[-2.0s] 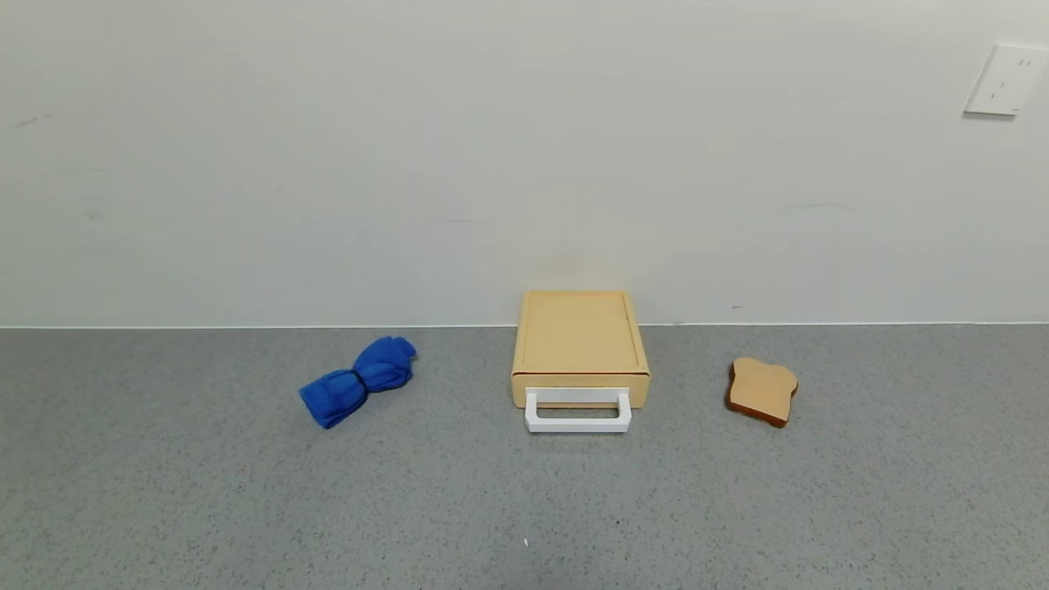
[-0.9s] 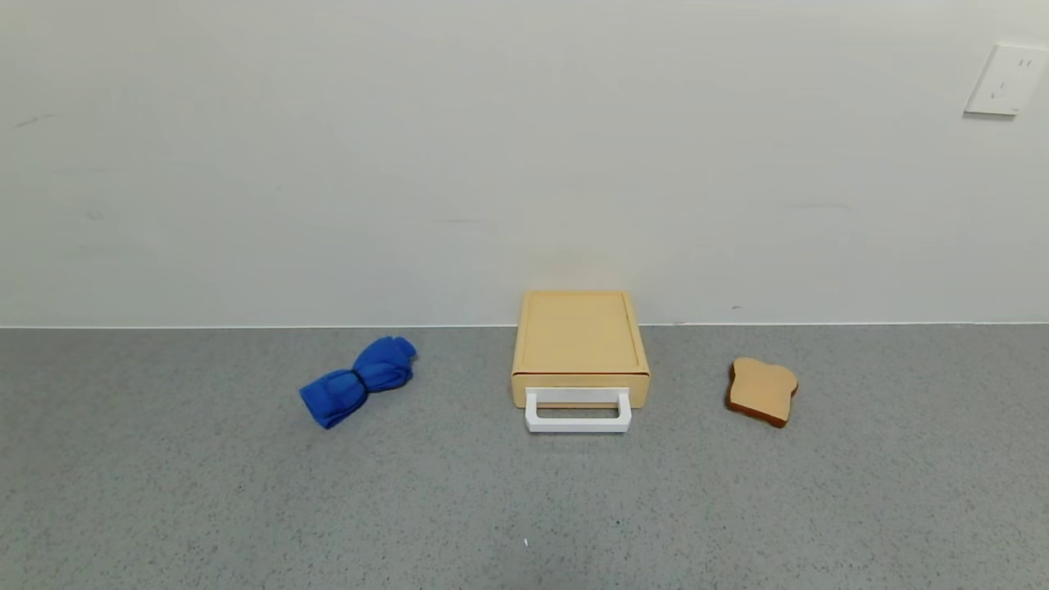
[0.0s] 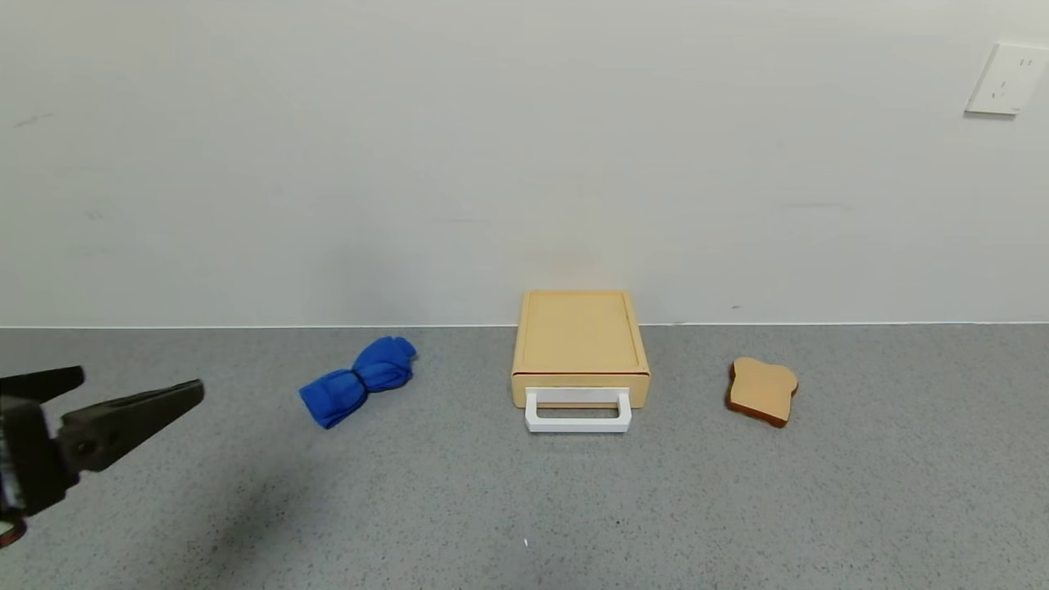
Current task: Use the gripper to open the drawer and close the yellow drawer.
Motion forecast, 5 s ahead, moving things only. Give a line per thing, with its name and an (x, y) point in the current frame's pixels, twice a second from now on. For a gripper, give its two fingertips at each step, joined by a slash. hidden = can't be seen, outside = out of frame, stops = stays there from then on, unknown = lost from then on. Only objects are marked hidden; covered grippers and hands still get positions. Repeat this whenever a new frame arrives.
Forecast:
robot's left gripper: (103, 381)/(213, 395) (304, 358)/(386, 375) (415, 370)/(490, 383) (475, 383)/(512, 391) (525, 391)/(529, 392) (564, 395)/(567, 396) (598, 403)/(601, 404) (602, 409)/(606, 409) (596, 412)/(599, 412) (579, 417)/(582, 418) (572, 420)/(575, 420)

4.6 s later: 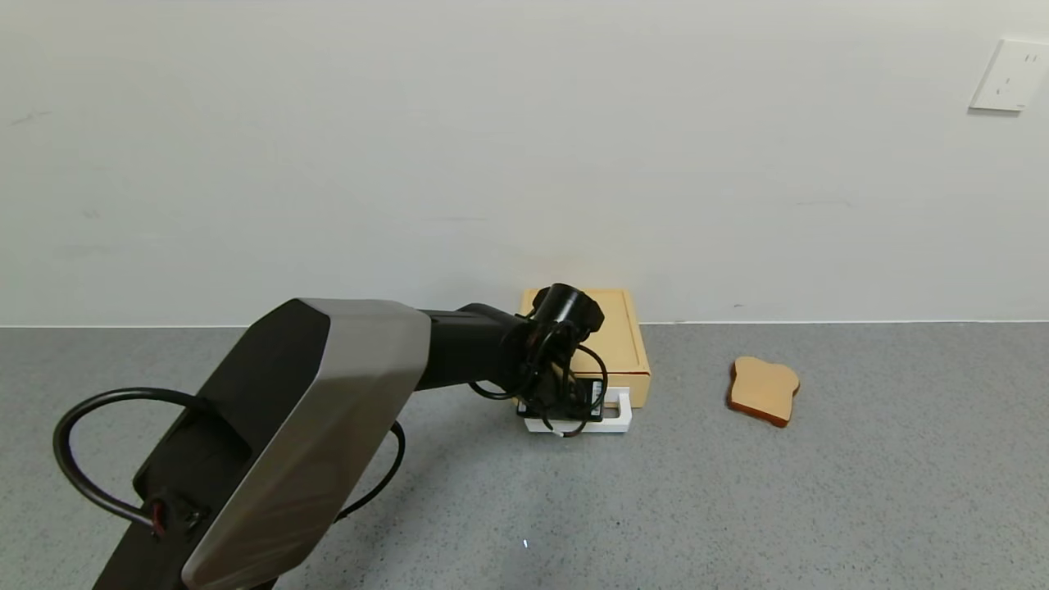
yellow drawer with white handle: (580, 359) (581, 367) (581, 375) (582, 383) (584, 401) (584, 417) (584, 431) (584, 437) stops
robot's left gripper: (577, 416)/(581, 416) (570, 423)/(573, 423) (566, 442)/(569, 442) (569, 455)/(573, 455) (569, 479)/(573, 479) (569, 505)/(573, 505) (566, 520)/(570, 520) (565, 521)/(569, 521) (567, 526)/(572, 527) (570, 519)/(575, 519) (571, 464)/(576, 464)

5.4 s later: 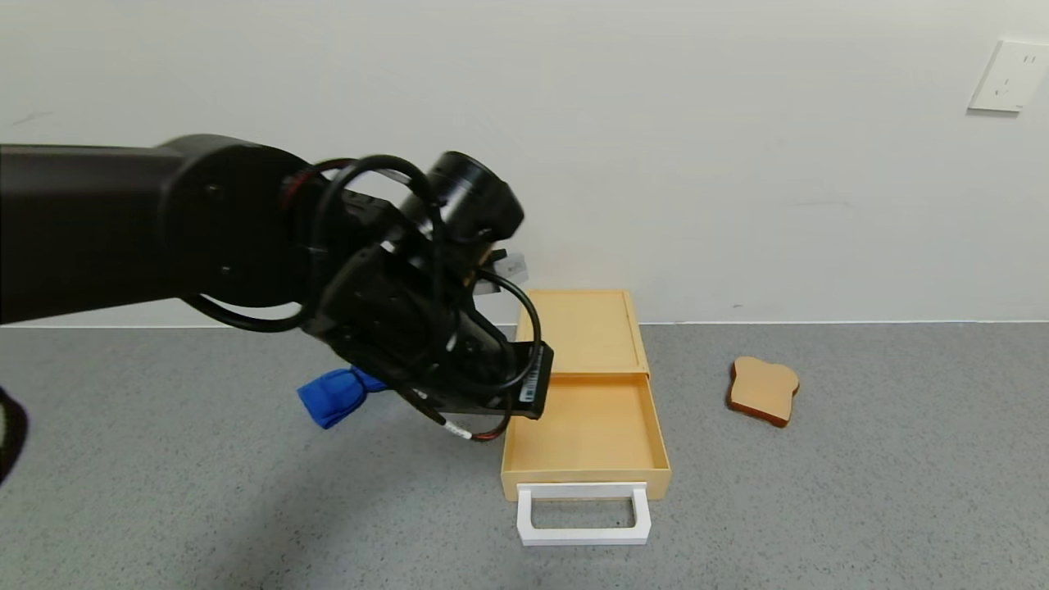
robot's left gripper: (535, 419)/(540, 419) (473, 369)/(477, 370) (438, 344)/(442, 345) (437, 348)/(440, 348) (453, 344)/(457, 344) (524, 395)/(529, 395) (554, 450)/(559, 449) (565, 489)/(570, 489) (561, 503)/(566, 503) stops

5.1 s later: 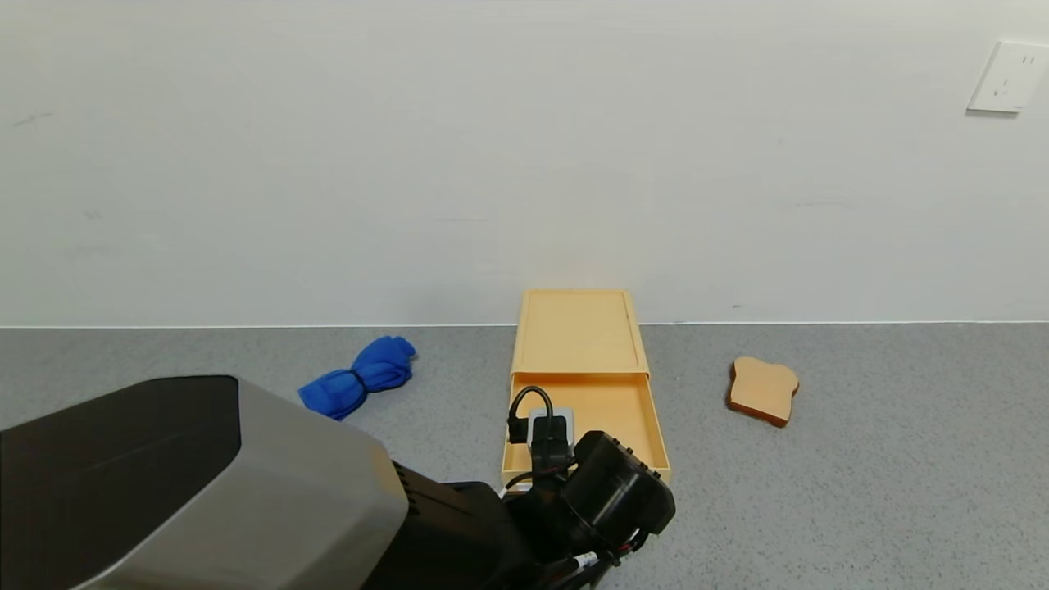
yellow drawer with white handle: (585, 442) (583, 430) (582, 411) (582, 395) (581, 380) (580, 367) (580, 359) stops
robot's left gripper: (561, 497)/(565, 497) (561, 480)/(565, 480) (559, 457)/(563, 457) (560, 435)/(564, 435) (562, 417)/(566, 417) (559, 403)/(563, 403) (557, 391)/(560, 391) (555, 390)/(559, 389) (547, 380)/(551, 380) (522, 358)/(527, 358) (477, 345)/(481, 347)

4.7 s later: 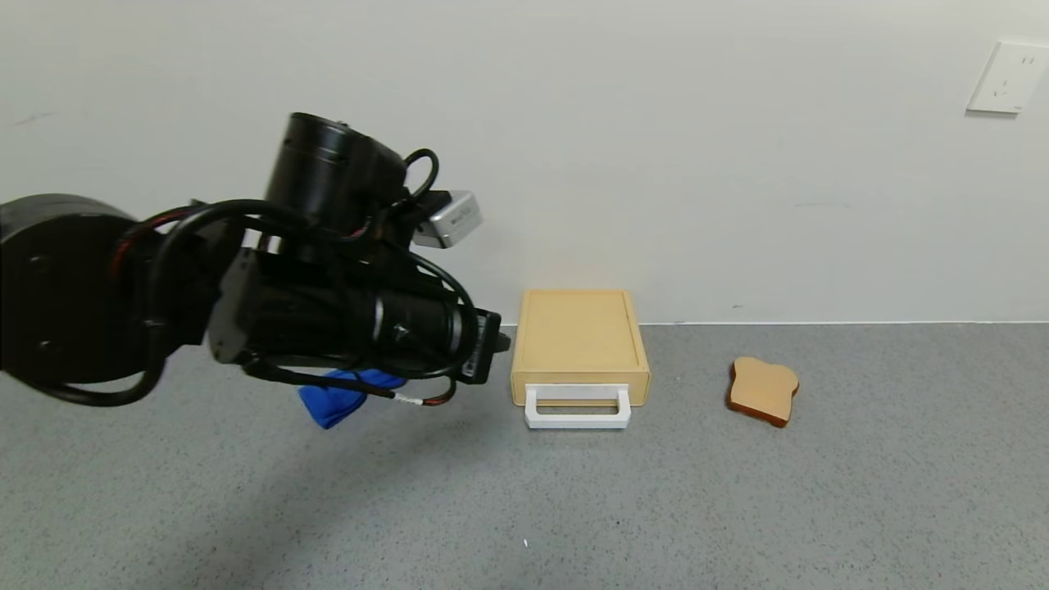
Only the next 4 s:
robot's left gripper: (509, 349)/(513, 350) (451, 340)/(460, 344) (413, 342)/(458, 365) (344, 331)/(412, 366) (207, 344)/(309, 378) outside/(78, 475) outside outside outside

